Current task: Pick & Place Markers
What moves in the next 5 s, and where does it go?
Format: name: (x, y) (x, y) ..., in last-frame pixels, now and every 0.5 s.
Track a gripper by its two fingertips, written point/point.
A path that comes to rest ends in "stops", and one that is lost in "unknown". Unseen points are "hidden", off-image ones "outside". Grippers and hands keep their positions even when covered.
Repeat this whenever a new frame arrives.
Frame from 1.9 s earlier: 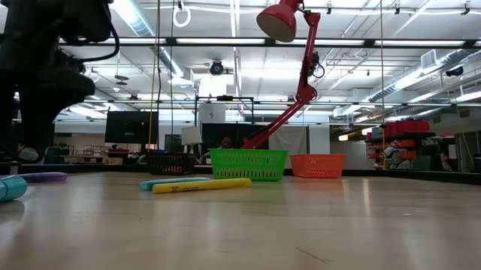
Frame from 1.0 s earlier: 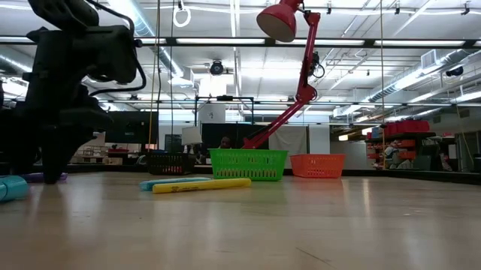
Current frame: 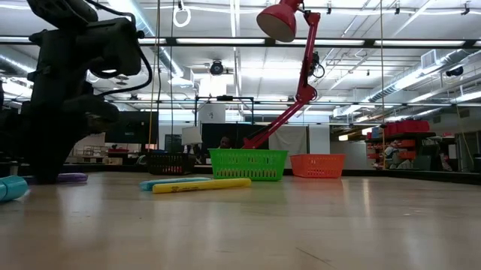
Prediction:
purple marker: (54, 178) (120, 117) (129, 37) hidden hidden hidden hidden hidden hidden hidden hidden
robot's left gripper: (48, 183)/(51, 183) (122, 119)/(125, 117) (177, 32)/(179, 29) outside outside outside outside outside outside outside outside

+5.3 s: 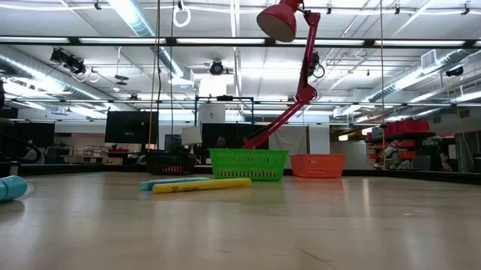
purple marker: hidden (334, 5) (344, 42) (349, 82) (368, 106) (355, 120) (335, 133) (317, 143) (314, 143) (316, 150) hidden
robot's right gripper: outside (333, 13)/(334, 14) (344, 54)/(345, 55) (346, 87)/(347, 88) (380, 109)/(381, 110) (360, 129)/(361, 130) (330, 140)/(331, 140) (315, 145)/(316, 145) (315, 142)/(316, 142) (312, 155)/(320, 157) (306, 136)/(314, 140)

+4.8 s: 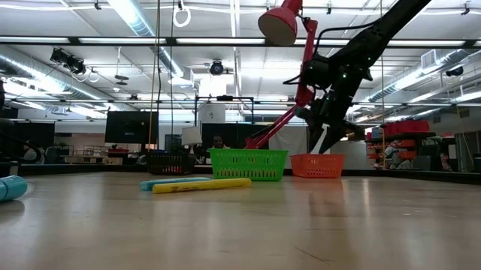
robot's left gripper: outside outside outside outside outside outside (197, 17)/(202, 10) (196, 56)/(204, 48) (198, 82)/(207, 79) (198, 99)/(209, 97) (188, 119)/(201, 119)
robot's right gripper: (309, 150)/(319, 153) (300, 108)/(307, 113) (291, 49)/(295, 58) outside outside outside outside outside stops

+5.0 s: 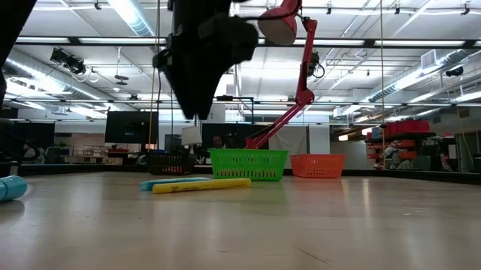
green marker: hidden hidden hidden (181, 179) (181, 179) (180, 179) (168, 178) (187, 110) hidden hidden hidden
robot's left gripper: (188, 119)/(201, 119) (161, 161)/(172, 166) (175, 171)/(185, 176) (175, 171)/(184, 176) (175, 166)/(179, 171) (171, 184)/(171, 187) (160, 182)/(160, 182) (185, 117)/(185, 117) (200, 37)/(202, 35) outside outside

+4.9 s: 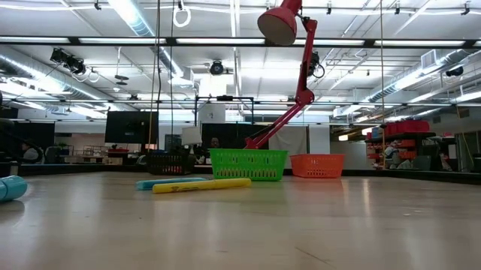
robot's right gripper: outside outside outside outside outside outside outside outside outside (339, 19)/(340, 20) (333, 70)/(335, 70)

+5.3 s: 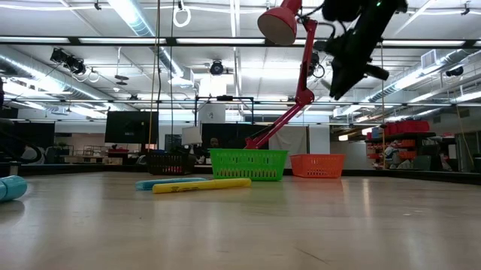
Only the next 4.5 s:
green marker: (330, 88) (316, 113) (319, 135) hidden hidden hidden hidden hidden hidden hidden
robot's right gripper: (332, 96)/(333, 96) (318, 122)/(319, 122) (322, 145)/(323, 145) (327, 157)/(328, 157) (320, 159)/(329, 159) (312, 136)/(322, 137) (309, 89)/(319, 91) (295, 46)/(303, 52) outside outside

